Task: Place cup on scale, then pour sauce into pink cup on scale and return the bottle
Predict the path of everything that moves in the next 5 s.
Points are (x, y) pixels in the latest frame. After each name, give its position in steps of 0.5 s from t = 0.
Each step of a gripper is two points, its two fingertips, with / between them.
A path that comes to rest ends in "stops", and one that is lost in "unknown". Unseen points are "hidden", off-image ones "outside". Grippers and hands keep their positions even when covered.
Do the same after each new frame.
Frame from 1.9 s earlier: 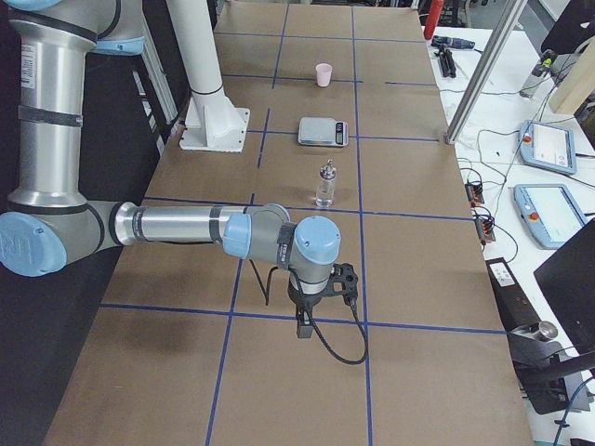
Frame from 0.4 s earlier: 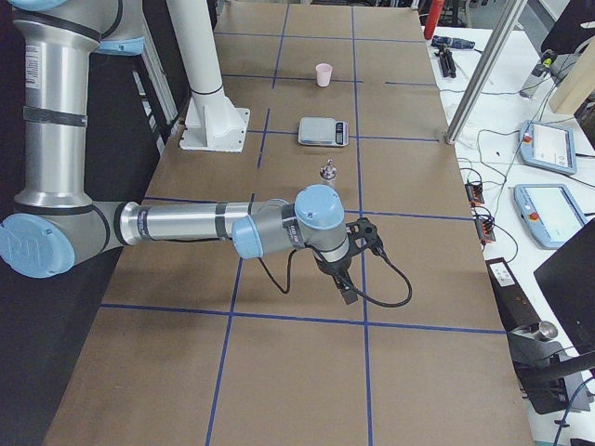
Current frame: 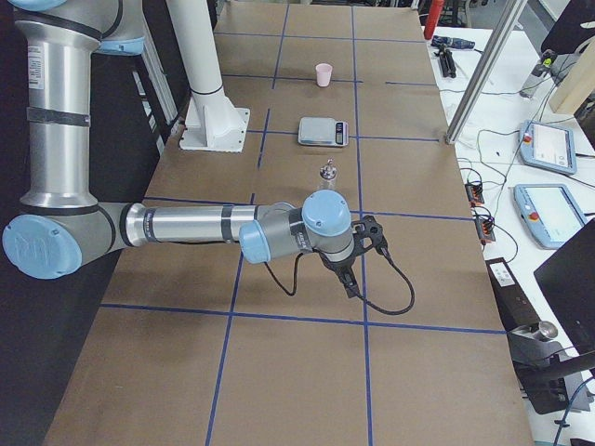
pink cup: (324, 74) (324, 74) (324, 74) (324, 74) (324, 74) (324, 74) (322, 75) (323, 83) (326, 94) (323, 108) (320, 119)
robot's left gripper: outside outside (342, 27)/(337, 32) (334, 55)/(333, 62) (329, 61)/(328, 68) (326, 64)/(325, 70) (323, 70)/(323, 71) (323, 69)/(323, 69) (327, 84)/(327, 84) (324, 101)/(324, 101) (321, 112)/(321, 112)

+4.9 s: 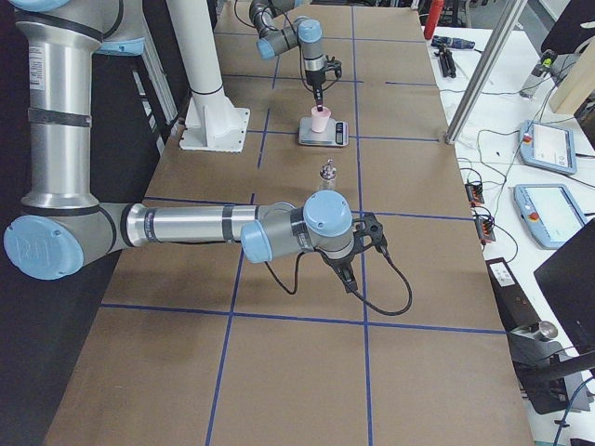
robot's left gripper: (321, 111)/(321, 111) (320, 109)/(321, 114) (321, 82)/(319, 92) (345, 34)/(337, 46) outside outside outside outside stops
robot's right gripper: (337, 252)/(349, 283) (337, 253)/(349, 283) (339, 248)/(352, 279) (342, 214)/(351, 244) (331, 165)/(335, 193) (311, 140)/(312, 166) (294, 156)/(295, 178) (294, 169)/(295, 190) (303, 181)/(304, 201) (311, 182)/(312, 202) (315, 182)/(316, 201)

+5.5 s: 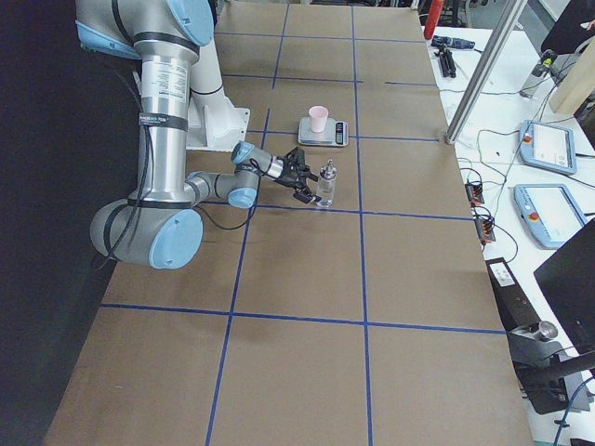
clear glass sauce bottle: (325, 186) (325, 186) (325, 186) (326, 185) (329, 182) (331, 179) (332, 172) (335, 158) (339, 139) (338, 135) (337, 133)
robot's right gripper: (318, 182)/(320, 200) (320, 180)/(322, 199) (323, 180)/(325, 198) (328, 181)/(330, 198) (331, 180)/(333, 193) (335, 176)/(339, 188) (335, 172)/(339, 183) (335, 165)/(340, 175) (341, 147)/(348, 151) (338, 132)/(344, 127) (337, 134)/(342, 123)

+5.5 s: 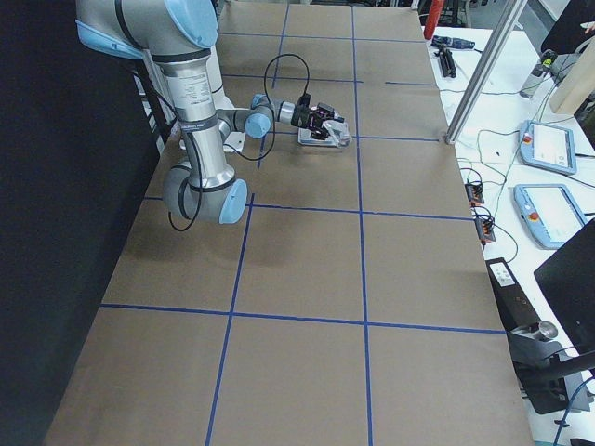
clear glass sauce bottle: (337, 131) (337, 131) (337, 129) (336, 127) (336, 125) (335, 124) (334, 120) (333, 110) (329, 113) (325, 131) (322, 150)
robot's right gripper: (339, 136)/(344, 123) (341, 136)/(345, 122) (341, 134)/(344, 119) (341, 134)/(344, 119) (341, 134)/(344, 119) (341, 133)/(344, 118) (339, 128)/(343, 116) (335, 120)/(341, 115) (333, 113)/(338, 113) (328, 129)/(333, 133) (327, 141)/(330, 150)

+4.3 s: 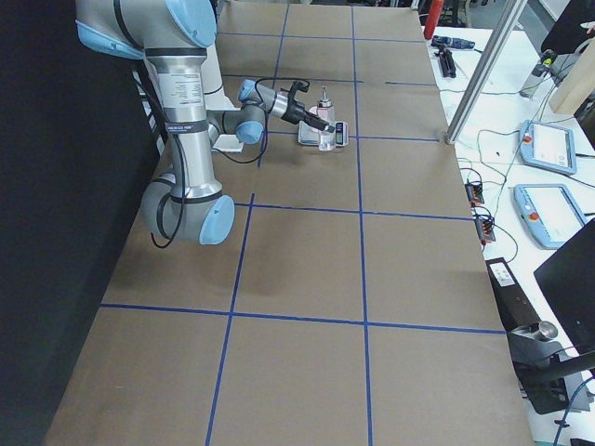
clear glass sauce bottle: (325, 124) (323, 143) (321, 162) (321, 169) (321, 176) (321, 181) (320, 184) (319, 188) stops
robot's right gripper: (330, 122)/(335, 125) (327, 137)/(331, 143) (326, 155)/(327, 167) (325, 172)/(325, 185) (325, 176)/(325, 188) (325, 179)/(325, 192) (325, 182)/(325, 194) (324, 181)/(324, 198) (322, 184)/(322, 201) (311, 186)/(312, 203) (300, 187)/(301, 207)

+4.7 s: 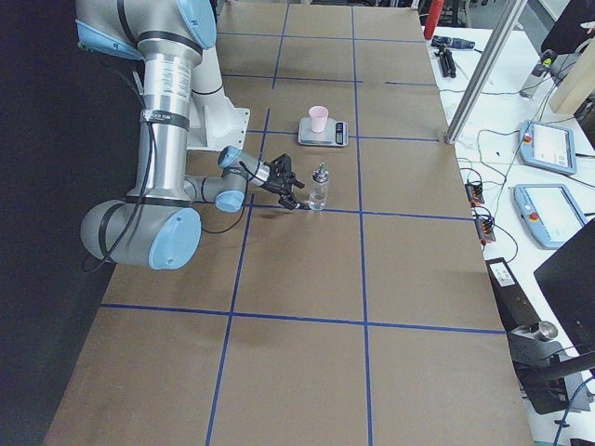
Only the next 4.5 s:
robot's right gripper: (306, 188)/(307, 206) (295, 187)/(296, 206) (288, 198)/(291, 218) (302, 220)/(308, 242) (314, 230)/(322, 258) (323, 244)/(333, 273) (326, 278)/(329, 309) (321, 289)/(322, 322) (322, 285)/(323, 318) (315, 294)/(319, 326)

